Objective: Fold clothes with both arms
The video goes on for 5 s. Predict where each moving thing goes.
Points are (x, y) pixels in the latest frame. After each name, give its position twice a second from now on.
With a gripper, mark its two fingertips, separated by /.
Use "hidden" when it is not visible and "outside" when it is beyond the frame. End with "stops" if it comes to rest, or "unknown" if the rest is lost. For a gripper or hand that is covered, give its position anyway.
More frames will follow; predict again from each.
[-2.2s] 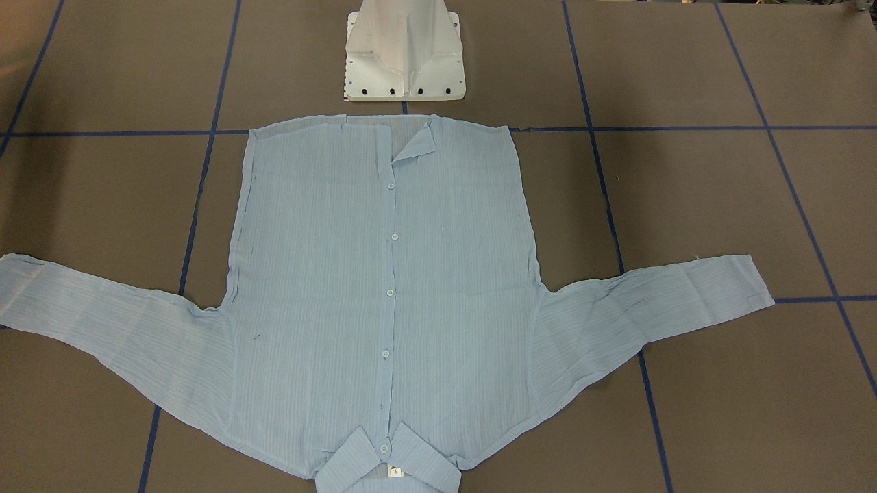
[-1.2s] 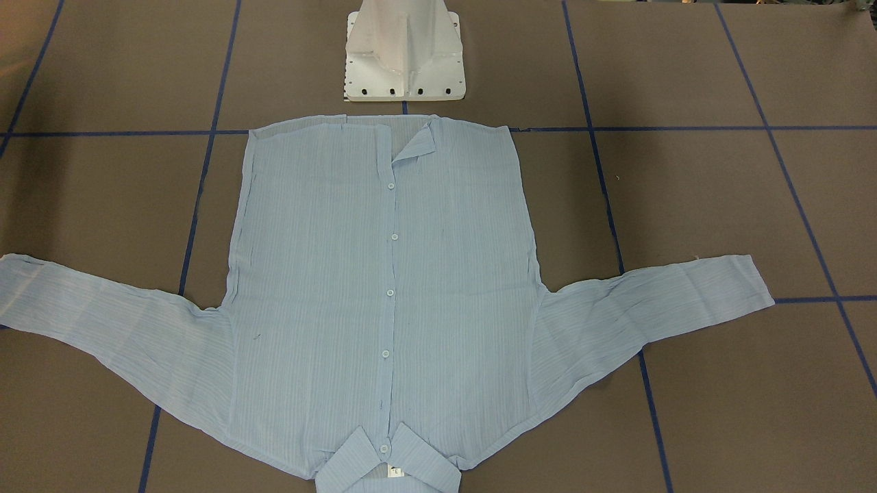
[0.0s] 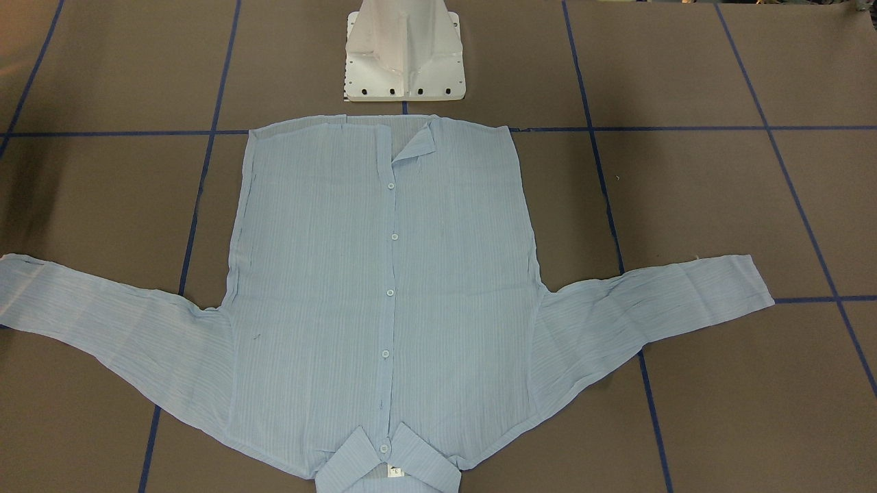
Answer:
light blue button-up shirt: (384, 304) (384, 304) (384, 304) (384, 304) (384, 304) (384, 304) (384, 304) (387, 304) (391, 304) (397, 303) (404, 302)
robot's right gripper: outside outside (11, 273)/outside (15, 277)/outside (17, 276)/outside (16, 275)/outside (8, 273)/(7, 273) (17, 271)/(16, 270) (56, 281)/(55, 281) (220, 314)/(219, 314) (376, 321)/(375, 321)

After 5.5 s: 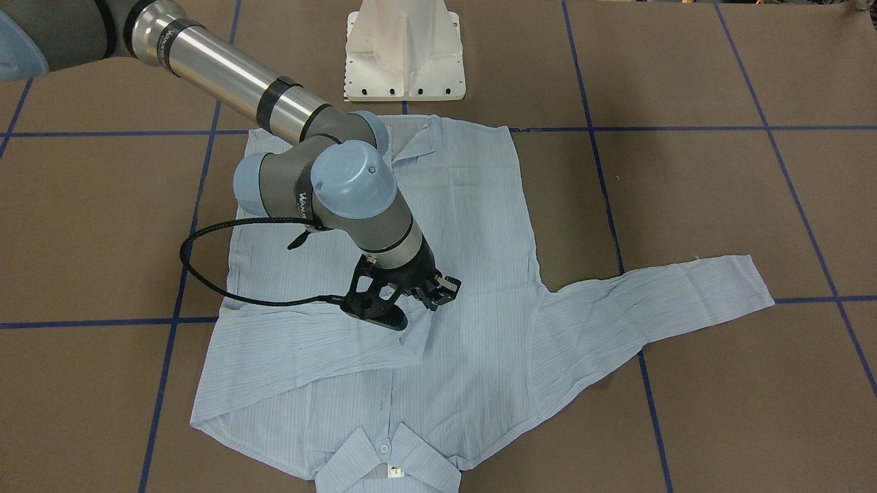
robot's left gripper: outside outside outside/(852, 168) (834, 213)/(789, 207) (785, 250)/(744, 246) (749, 255)/(713, 252) (751, 258)/(716, 255) (756, 259)/(721, 257) (752, 259)/(729, 258) (744, 262)/(743, 262) (729, 265)/(729, 265)
robot's right gripper: (434, 307)/(433, 306) (450, 302)/(448, 301) (497, 289)/(458, 279) (452, 297)/(406, 283) (414, 303)/(370, 287) (406, 304)/(362, 288) (405, 304)/(362, 288) (405, 304)/(362, 288) (406, 301)/(362, 286) (401, 299)/(358, 284) (386, 299)/(344, 283)

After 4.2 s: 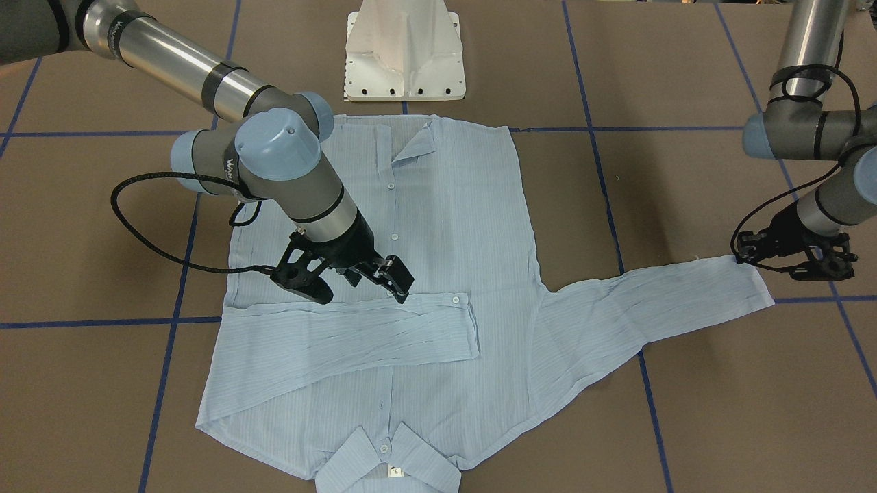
light blue button-up shirt: (410, 301) (409, 301) (407, 301) (397, 300) (387, 300) (384, 299) stops
robot's left gripper: (749, 260)/(736, 260) (741, 263)/(740, 263) (703, 266)/(702, 266) (568, 244)/(567, 244) (427, 225)/(426, 225) (352, 235)/(351, 235) (321, 236)/(320, 236) (317, 224)/(290, 226) (351, 184)/(311, 183) (424, 175)/(388, 171) (436, 176)/(400, 172)
robot's right gripper: (403, 300)/(360, 284) (400, 298)/(357, 283) (361, 303)/(319, 287) (275, 327)/(232, 313) (226, 336)/(181, 323) (213, 338)/(169, 325) (192, 337)/(147, 324) (186, 330)/(141, 317) (205, 276)/(163, 266) (265, 194)/(231, 183) (271, 160)/(241, 147)

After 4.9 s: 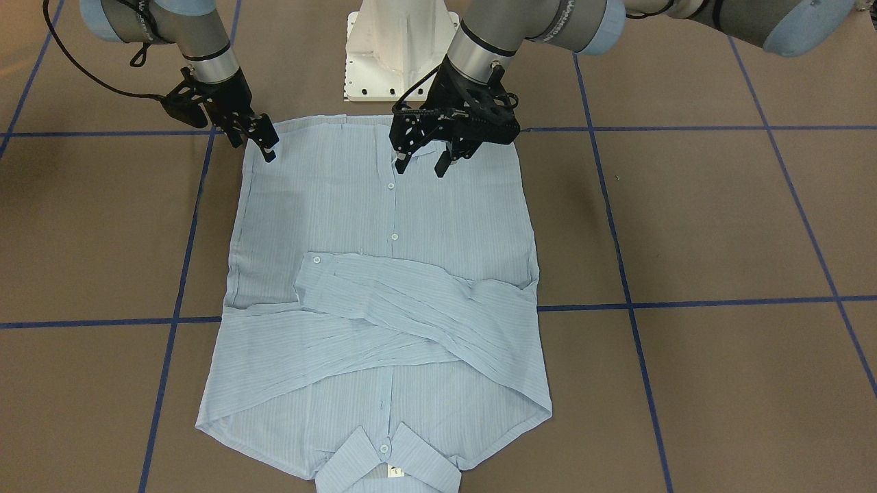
robot's left gripper: (436, 176)/(399, 172) (439, 175)/(402, 171) (443, 173)/(406, 169) (451, 169)/(415, 165) (453, 167)/(417, 163) (458, 166)/(422, 162) (484, 157)/(452, 158) (514, 139)/(486, 146) (515, 127)/(491, 135) (510, 125)/(490, 132) (508, 126)/(490, 133)
robot's right gripper: (272, 162)/(241, 149) (268, 156)/(241, 142) (266, 147)/(246, 137) (262, 141)/(248, 134) (257, 135)/(257, 135) (255, 129)/(255, 129) (254, 119)/(254, 119) stops

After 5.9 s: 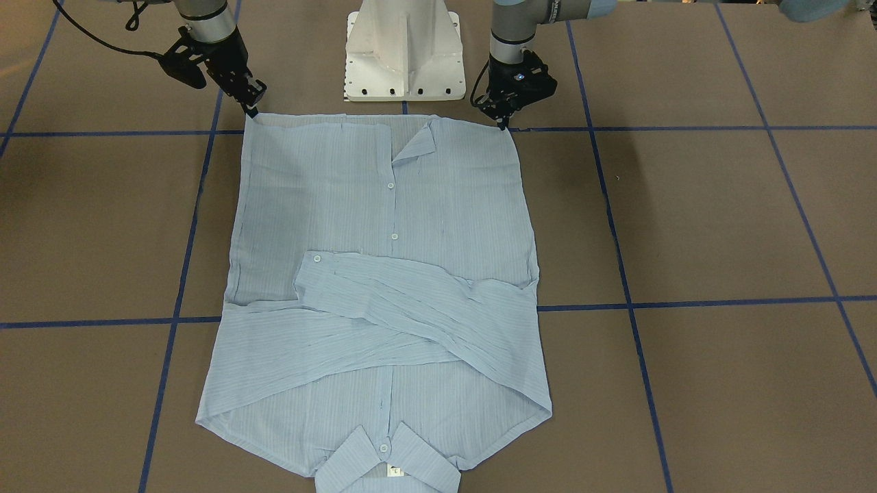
light blue button-up shirt: (380, 299) (378, 283) (376, 267) (375, 276) (375, 298) (374, 316) (374, 326) (374, 336) stops
robot's left gripper: (501, 129)/(501, 129) (499, 111)/(499, 111) (497, 69)/(497, 69) (497, 77)/(497, 77) (515, 141)/(515, 141) (515, 237)/(515, 237) (524, 330)/(524, 330) (533, 369)/(533, 369) (539, 382)/(539, 382) (543, 387)/(543, 387) (548, 385)/(545, 387)
robot's right gripper: (254, 118)/(254, 118) (255, 107)/(255, 107) (247, 75)/(247, 75) (233, 90)/(233, 90) (207, 152)/(207, 152) (199, 245)/(199, 245) (204, 335)/(204, 335) (196, 375)/(196, 375) (192, 380)/(192, 380) (193, 379)/(193, 379) (200, 379)/(199, 379)

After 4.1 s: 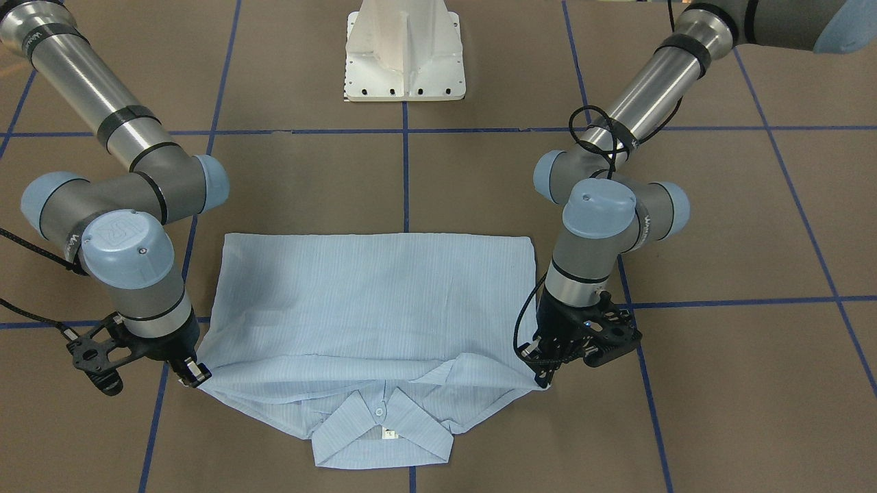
light blue button-up shirt: (374, 340) (374, 340) (374, 340) (374, 340) (374, 340) (374, 340) (374, 340) (374, 340) (374, 340) (370, 333) (362, 322)
robot's left gripper: (541, 384)/(541, 384) (543, 387)/(543, 387) (550, 385)/(545, 387) (553, 383)/(542, 387) (552, 383)/(541, 387) (553, 381)/(542, 386) (555, 379)/(544, 383) (556, 373)/(546, 378) (559, 371)/(548, 376) (560, 370)/(549, 374) (560, 354)/(549, 357)
robot's right gripper: (191, 380)/(191, 380) (194, 379)/(194, 379) (201, 380)/(199, 377) (219, 387)/(195, 361) (230, 335)/(198, 305) (238, 280)/(211, 252) (240, 257)/(216, 230) (241, 251)/(220, 226) (244, 247)/(232, 233) (239, 235)/(239, 235) (231, 176)/(231, 176)

